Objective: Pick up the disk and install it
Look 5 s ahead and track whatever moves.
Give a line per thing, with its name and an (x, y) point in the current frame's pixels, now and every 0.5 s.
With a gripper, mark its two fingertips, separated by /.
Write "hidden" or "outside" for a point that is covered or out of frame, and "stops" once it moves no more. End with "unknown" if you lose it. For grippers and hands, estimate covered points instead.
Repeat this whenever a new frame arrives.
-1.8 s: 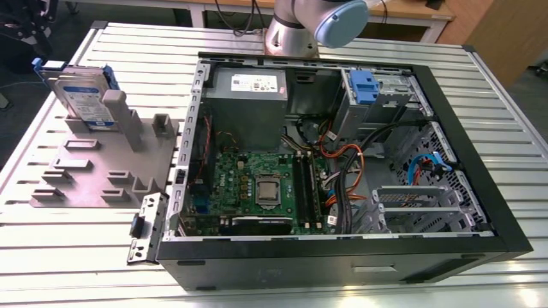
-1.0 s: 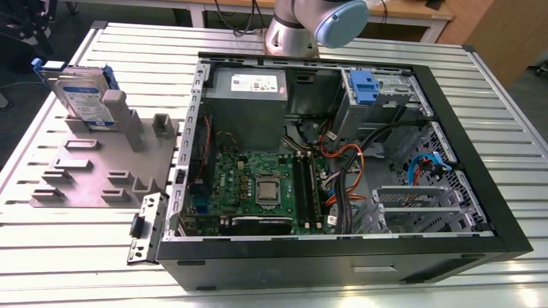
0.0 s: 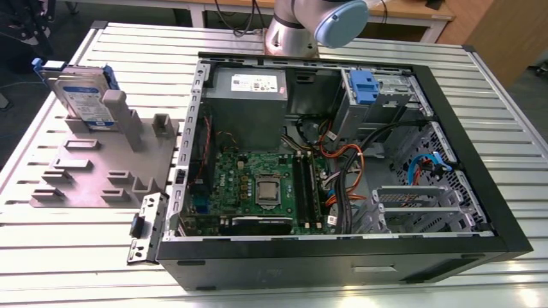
gripper: (51, 57)/(51, 57) (51, 57)/(51, 57) (51, 57)/(50, 57) (54, 55)/(48, 60) (58, 57)/(52, 62) (60, 59)/(54, 64) (64, 57)/(52, 70) (62, 59)/(48, 74) stops

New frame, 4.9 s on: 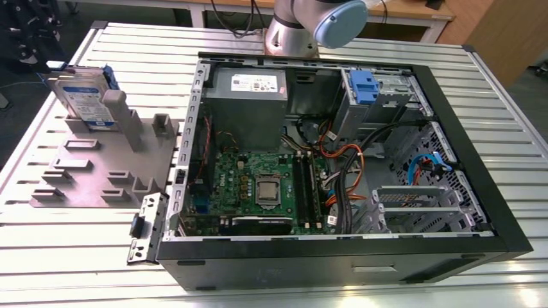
gripper: (63, 60)/(49, 75) (62, 60)/(49, 75) (61, 61)/(49, 76) (61, 61)/(49, 76) (61, 61)/(50, 76) (61, 62)/(50, 77) (62, 64)/(51, 79) (63, 66)/(52, 81) (64, 68)/(54, 83) (65, 71)/(56, 86) (66, 73)/(57, 88)

